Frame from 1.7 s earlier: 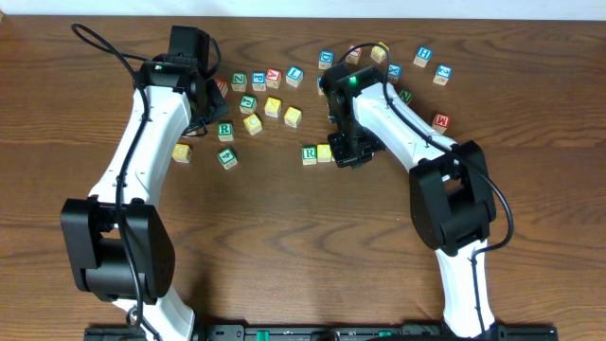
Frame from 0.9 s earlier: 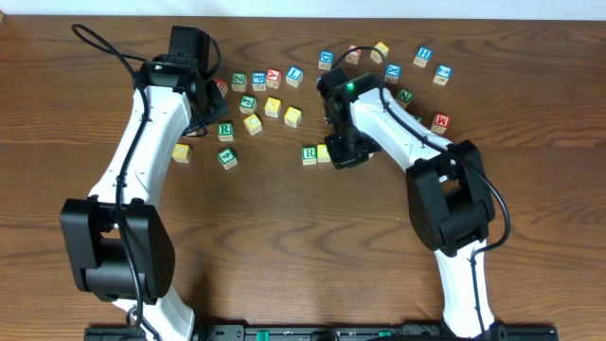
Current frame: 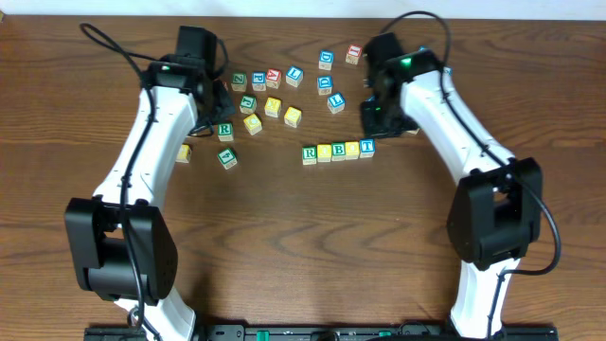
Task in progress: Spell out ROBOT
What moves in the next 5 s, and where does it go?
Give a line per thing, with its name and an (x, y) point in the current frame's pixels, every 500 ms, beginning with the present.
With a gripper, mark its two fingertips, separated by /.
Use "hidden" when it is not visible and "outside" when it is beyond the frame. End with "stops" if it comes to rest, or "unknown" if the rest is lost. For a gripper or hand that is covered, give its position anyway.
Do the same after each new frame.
robot's left gripper: (211, 116)/(212, 115) (247, 129)/(248, 129) (260, 138)/(261, 138) (278, 144)/(279, 144) (285, 148)/(287, 147) (293, 153)/(295, 153) (301, 159)/(302, 159) (302, 155)/(304, 155) (302, 154)/(303, 154) (287, 149)/(288, 149) (231, 107)/(232, 106)
robot's right gripper: (382, 133)/(382, 133) (380, 142)/(380, 142) (376, 146)/(376, 146) (376, 146)/(376, 146) (375, 146)/(375, 146) (375, 146)/(375, 146) (375, 146)/(375, 146) (376, 148)/(376, 148) (377, 148)/(377, 148) (382, 147)/(383, 147) (372, 120)/(374, 121)

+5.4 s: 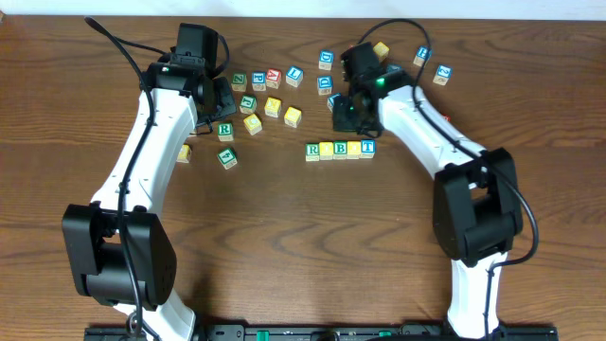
robot's right gripper: (342, 123)/(343, 123) (328, 126)/(329, 126) (320, 130)/(320, 130) (322, 134)/(322, 134) (323, 137)/(323, 137) (323, 139)/(323, 139) (320, 133)/(320, 133) (336, 129)/(336, 129) (338, 134)/(338, 134) stops

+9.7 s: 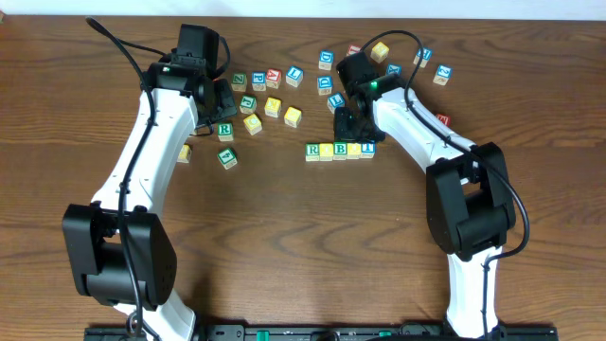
robot's right gripper: (350, 136)/(350, 136) (350, 136)/(350, 136) (351, 137)/(351, 137) (359, 129)/(359, 129) (363, 132)/(363, 132) (364, 135)/(364, 135) (364, 135)/(364, 135) (361, 132)/(361, 132) (379, 130)/(379, 130) (384, 138)/(384, 138) (376, 147)/(376, 147)

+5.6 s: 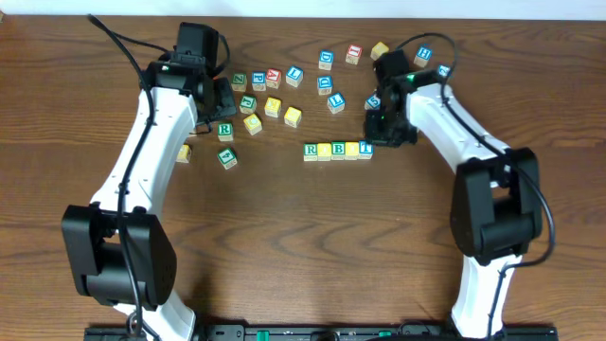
robot's left gripper: (211, 109)/(213, 109) (167, 81)/(169, 80) (115, 101)/(116, 100) stops
robot's right gripper: (379, 142)/(379, 142) (362, 99)/(367, 100) (278, 139)/(283, 138) (286, 161)/(291, 160) (294, 164)/(299, 162) (297, 163)/(302, 162) (299, 161)/(303, 160) (289, 155)/(294, 154) (285, 144)/(289, 143) (291, 146)/(294, 146) (295, 149)/(297, 148)

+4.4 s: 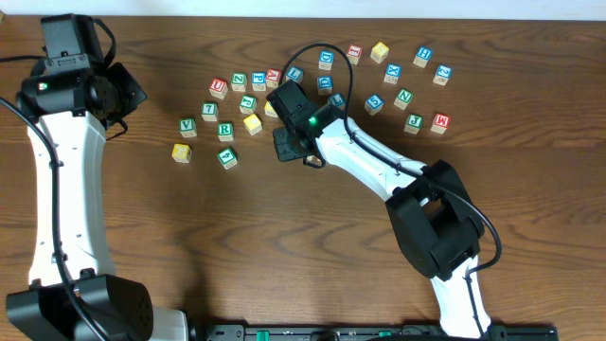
robot's right gripper: (290, 145)/(293, 145) (294, 148)/(297, 147) (296, 149)/(298, 149) (299, 151)/(299, 150) (303, 147)/(304, 147) (300, 142)/(304, 141) (347, 128)/(350, 128) (389, 149)/(390, 150) (386, 150)/(388, 151) (383, 147)/(385, 147) (382, 146)/(384, 146)

